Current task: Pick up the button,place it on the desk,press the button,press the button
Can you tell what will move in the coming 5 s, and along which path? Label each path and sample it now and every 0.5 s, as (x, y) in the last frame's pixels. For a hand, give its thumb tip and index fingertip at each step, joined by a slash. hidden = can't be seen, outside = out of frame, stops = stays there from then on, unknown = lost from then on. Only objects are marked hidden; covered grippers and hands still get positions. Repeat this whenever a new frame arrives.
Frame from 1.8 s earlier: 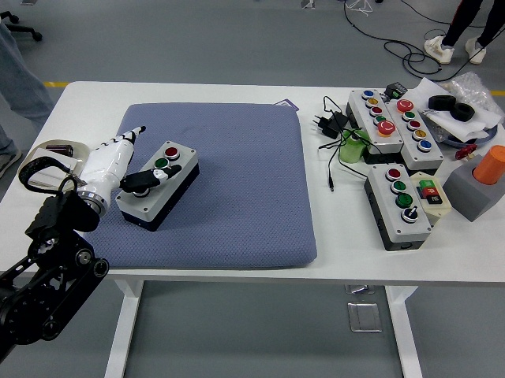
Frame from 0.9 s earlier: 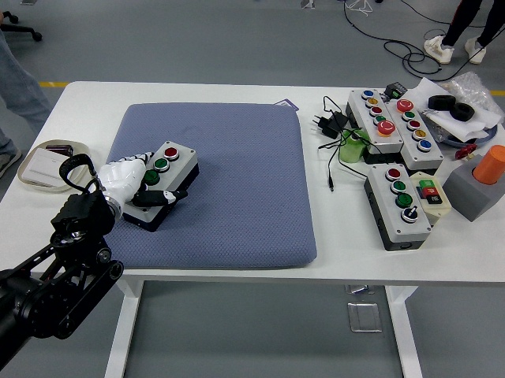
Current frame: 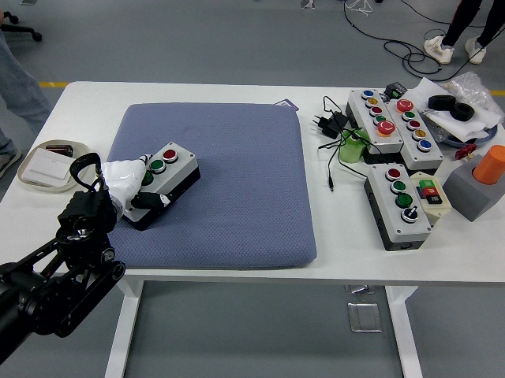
grey push-button box: (155, 186) (170, 169) (187, 187) (199, 194) (206, 198) (202, 206) stops
white five-fingered robot hand: (173, 198)/(150, 158) (181, 181)/(162, 141) (192, 204)/(194, 159) (201, 213)/(212, 166) (208, 217)/(219, 170) (206, 222)/(220, 174) (212, 215)/(229, 154) (217, 204)/(237, 160) (208, 196)/(229, 178) (199, 194)/(218, 186) (196, 197)/(212, 191)

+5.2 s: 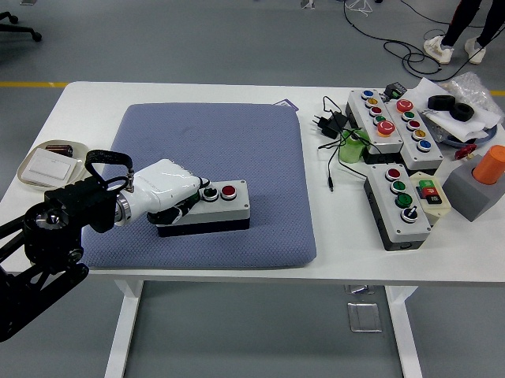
white five-fingered robot hand: (196, 198)/(211, 192) (199, 194)/(213, 189) (213, 192)/(228, 187) (214, 193)/(228, 189) (211, 199)/(227, 192) (189, 151)/(209, 134) (129, 80)/(110, 46) (54, 75)/(52, 70) (33, 85)/(45, 90) (43, 82)/(58, 87) (45, 80)/(63, 85)

